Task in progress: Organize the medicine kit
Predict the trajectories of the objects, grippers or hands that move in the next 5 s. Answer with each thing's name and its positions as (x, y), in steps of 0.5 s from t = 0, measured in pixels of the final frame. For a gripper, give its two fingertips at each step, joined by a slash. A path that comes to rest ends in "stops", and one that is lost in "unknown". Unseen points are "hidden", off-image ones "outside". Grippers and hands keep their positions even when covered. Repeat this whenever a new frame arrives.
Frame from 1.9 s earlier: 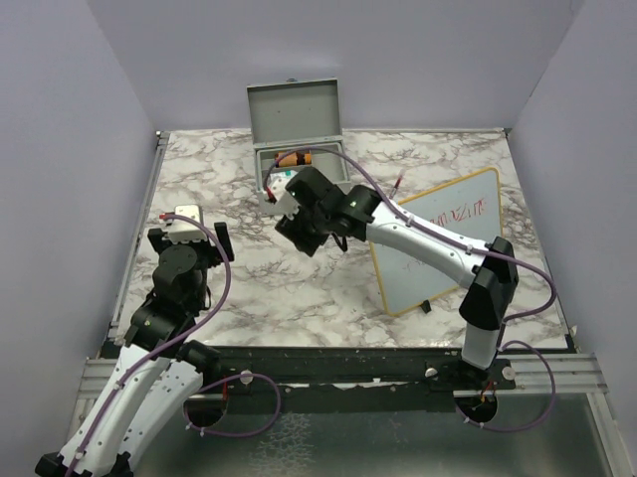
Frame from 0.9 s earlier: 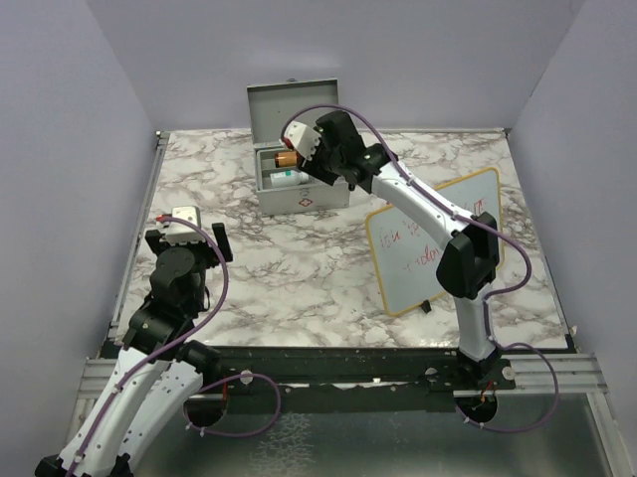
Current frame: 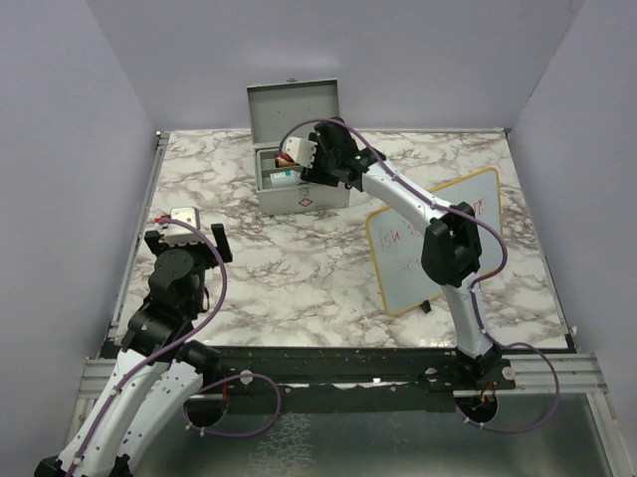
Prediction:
grey metal first-aid case: (299, 151) (299, 151) (299, 151) (299, 151) (299, 151) (299, 151) (300, 151) (305, 151) (310, 152) (316, 156) (318, 157)
small green medicine box: hidden hidden (321, 170) (321, 170) (321, 170) (321, 170) (322, 170) (325, 172) (330, 174) (336, 180) (338, 181)
robot's left gripper: (178, 232)/(219, 228) (180, 231)/(221, 228) (207, 222)/(245, 222) (214, 143)/(249, 139) (216, 115)/(238, 108) (222, 102)/(227, 100) (231, 115)/(236, 113) (251, 107)/(255, 106) (255, 107)/(260, 105) (257, 108)/(263, 106) (265, 105)/(269, 104)
robot's right gripper: (324, 174)/(329, 150) (321, 170)/(330, 143) (331, 164)/(356, 138) (341, 218)/(364, 192) (342, 211)/(366, 185) (334, 208)/(358, 185) (329, 205)/(353, 185) (326, 206)/(349, 188) (328, 209)/(352, 192) (328, 166)/(359, 157) (365, 116)/(386, 118)

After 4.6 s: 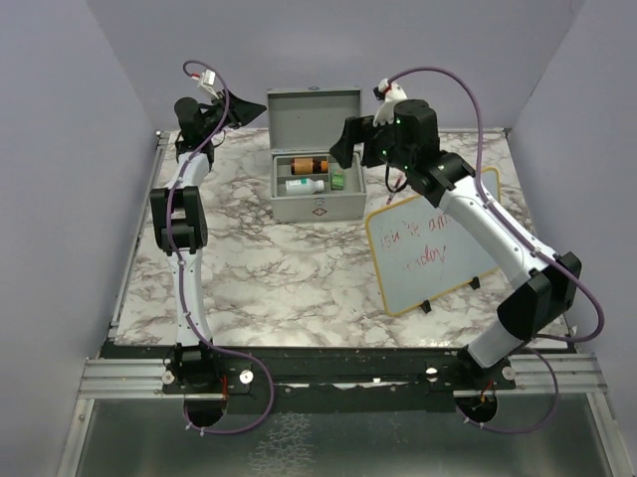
grey metal first-aid case: (317, 157) (319, 157) (320, 158) (320, 158) (320, 158) (320, 158) (317, 162) (310, 169) (305, 174) stops
small green medicine box: (337, 181) (339, 181) (340, 182) (340, 182) (340, 182) (340, 182) (334, 188) (325, 198) (320, 205) stops
robot's left gripper: (258, 107)/(263, 106) (266, 104)/(271, 103) (268, 104)/(274, 106) (272, 98)/(278, 101) (267, 108)/(276, 111) (261, 97)/(272, 100) (272, 107)/(272, 107) (267, 115)/(267, 115) (267, 114)/(267, 114) (267, 118)/(267, 118) (259, 124)/(269, 129)
robot's right gripper: (333, 149)/(365, 143) (370, 114)/(389, 117) (362, 118)/(379, 119) (361, 124)/(378, 125) (363, 124)/(381, 125) (363, 124)/(381, 125) (363, 124)/(381, 125) (361, 121)/(379, 125) (349, 104)/(370, 103) (340, 119)/(356, 119) (338, 126)/(351, 126)

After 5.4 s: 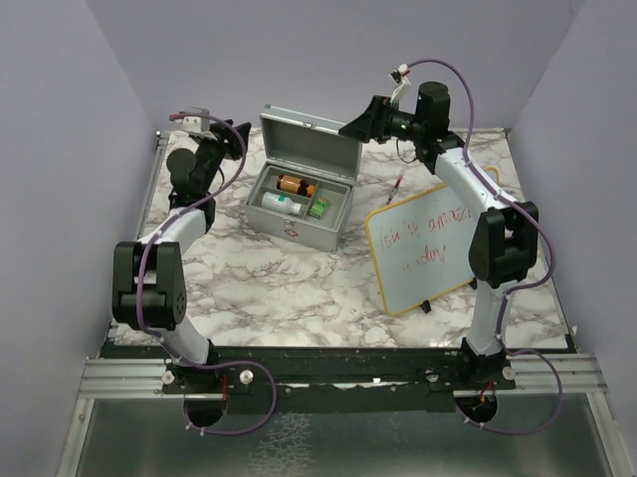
grey metal first-aid case: (304, 179) (302, 187) (299, 201) stops
robot's left gripper: (231, 120)/(247, 122) (216, 144)/(236, 139) (209, 180)/(229, 167) (218, 203)/(237, 191) (257, 242)/(270, 233) (269, 244)/(280, 235) (275, 239)/(294, 231) (281, 227)/(299, 224) (286, 232)/(304, 229) (290, 228)/(307, 226) (291, 227)/(306, 224)
robot's right gripper: (339, 133)/(350, 132) (333, 145)/(344, 144) (336, 146)/(350, 144) (325, 158)/(349, 154) (319, 173)/(321, 172) (309, 191)/(309, 191) (306, 194)/(306, 194) (302, 193)/(303, 193) stops

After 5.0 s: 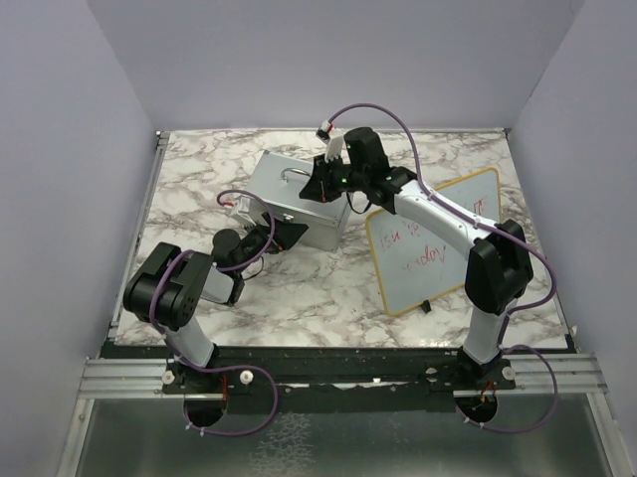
robot's left gripper: (292, 227)/(306, 224) (290, 226)/(304, 224) (289, 223)/(303, 222) (288, 224)/(302, 223) (288, 227)/(303, 225) (288, 225)/(303, 223) (290, 223)/(304, 220) (290, 219)/(304, 217) (289, 216)/(303, 214) (287, 217)/(301, 211) (288, 215)/(302, 208)

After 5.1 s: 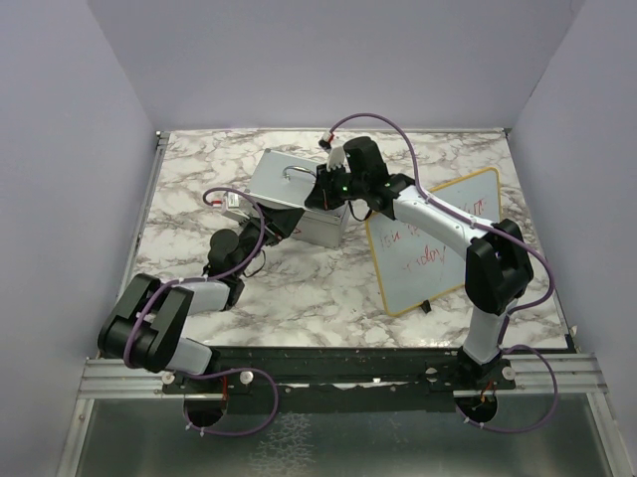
robot's left gripper: (289, 214)/(302, 208) (289, 215)/(303, 208) (285, 220)/(305, 218) (290, 226)/(308, 227) stops

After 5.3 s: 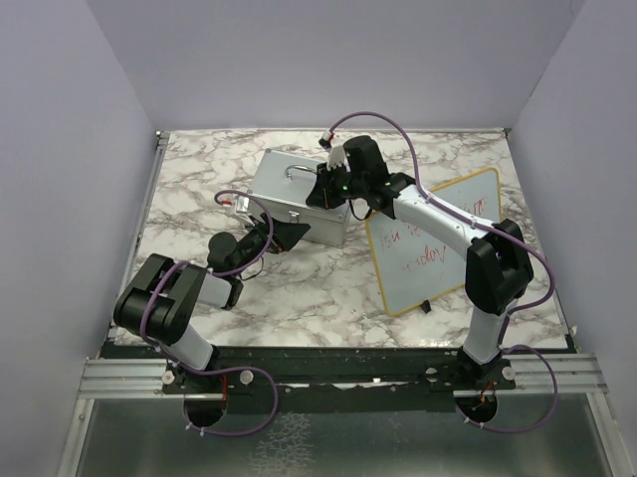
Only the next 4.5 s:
robot's left gripper: (295, 224)/(308, 223) (294, 220)/(307, 219) (293, 216)/(306, 214) (295, 216)/(307, 214) (294, 216)/(307, 213) (294, 215)/(307, 212) (293, 210)/(306, 207) (292, 206)/(306, 204) (288, 202)/(304, 199) (284, 209)/(287, 209)

